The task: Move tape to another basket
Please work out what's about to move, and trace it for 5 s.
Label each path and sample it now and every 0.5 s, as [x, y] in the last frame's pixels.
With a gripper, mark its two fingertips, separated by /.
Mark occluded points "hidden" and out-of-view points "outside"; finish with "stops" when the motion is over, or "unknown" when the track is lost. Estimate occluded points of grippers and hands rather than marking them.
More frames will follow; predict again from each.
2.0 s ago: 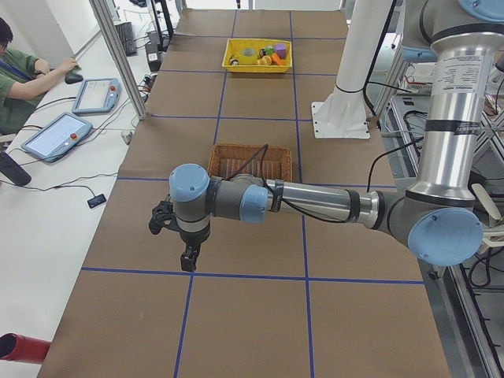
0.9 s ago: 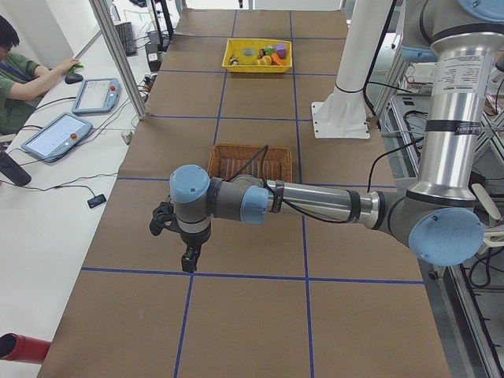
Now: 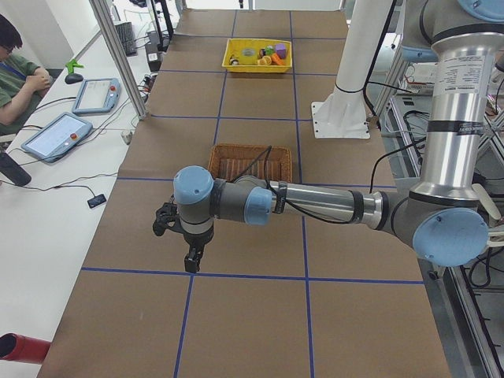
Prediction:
robot's right gripper: [241, 9]/[241, 3] [241, 9]/[240, 2] [236, 6]/outside [233, 6]/outside [231, 16]/[226, 9] [239, 30]/[232, 25] [244, 41]/[237, 36] [247, 48]/[240, 43] [249, 51]/[242, 46] stops

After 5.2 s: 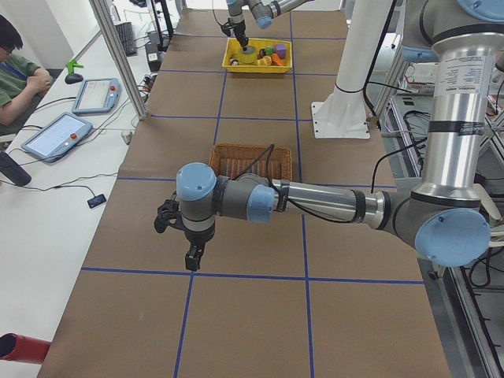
yellow tape roll: [247, 54] [244, 47] [240, 41] [236, 38] [232, 36] [233, 36] [241, 43] [250, 48] [257, 51] [265, 51] [270, 51]
robot's left gripper: [196, 266]/[207, 240] [198, 268]/[208, 241] [196, 264]/[207, 237] [190, 245]/[206, 223] [191, 212]/[202, 188] [198, 176]/[205, 151] [212, 148]/[215, 123] [228, 103]/[224, 80] [247, 67]/[240, 47] [259, 57]/[251, 37] [260, 54]/[254, 40]
robot's right gripper: [245, 51]/[243, 49] [241, 43]/[240, 42] [235, 34]/[234, 33] [228, 33]/[227, 33] [227, 34]/[226, 34] [231, 36]/[230, 37] [240, 46]/[239, 48] [247, 52]/[246, 55] [257, 56]/[256, 59] [265, 58]/[265, 61] [268, 58]/[267, 61]

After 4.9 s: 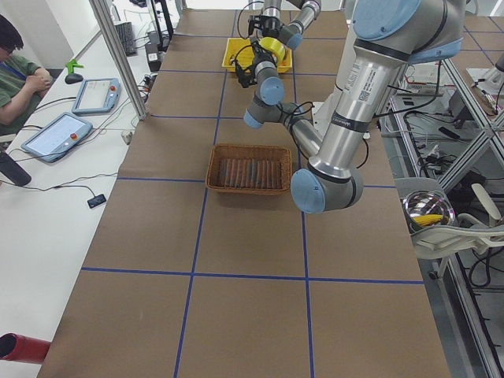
yellow tape roll: [271, 51] [269, 50] [268, 49] [267, 48] [267, 49] [268, 50] [267, 52] [267, 53] [260, 65] [246, 86] [232, 106]
robot's left gripper: [260, 56]/[254, 39] [258, 52]/[256, 45] [261, 60]/[256, 46] [264, 60]/[257, 40] [264, 57]/[258, 39] [264, 55]/[259, 39] [263, 51]/[260, 42] [263, 50]/[261, 44] [263, 50]/[261, 46] [254, 58]/[252, 53] [234, 96]/[234, 91]
robot's right gripper: [268, 58]/[267, 61] [267, 56]/[266, 59] [264, 51]/[264, 54] [263, 53]/[263, 56] [263, 55]/[262, 58] [264, 55]/[263, 58] [263, 56]/[263, 59] [261, 49]/[260, 60] [260, 47]/[259, 59] [246, 35]/[245, 44] [222, 19]/[221, 24]

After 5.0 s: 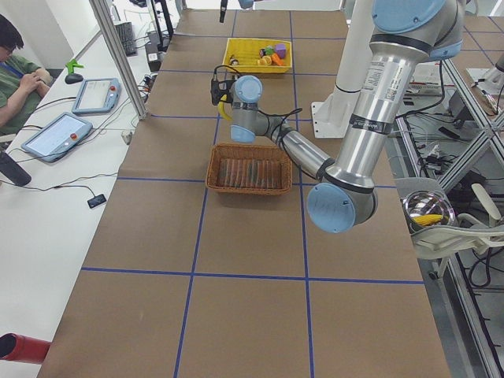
yellow tape roll: [231, 108] [230, 128] [232, 145] [242, 153] [252, 161] [258, 165] stops
robot's left gripper: [233, 99]/[233, 93] [230, 124]/[230, 119] [235, 140]/[236, 135] [252, 151]/[253, 148] [252, 161]/[255, 150] [239, 171]/[245, 157] [214, 208]/[224, 188] [205, 262]/[216, 236] [205, 277]/[215, 249] [201, 273]/[211, 246] [200, 277]/[210, 249]
robot's right gripper: [221, 18]/[220, 23] [206, 14]/[206, 12] [218, 7]/outside [229, 7]/outside [236, 8]/outside [238, 8]/outside [237, 9]/[234, 0] [239, 7]/outside [245, 10]/[243, 2] [246, 13]/[245, 6] [247, 15]/[246, 9]

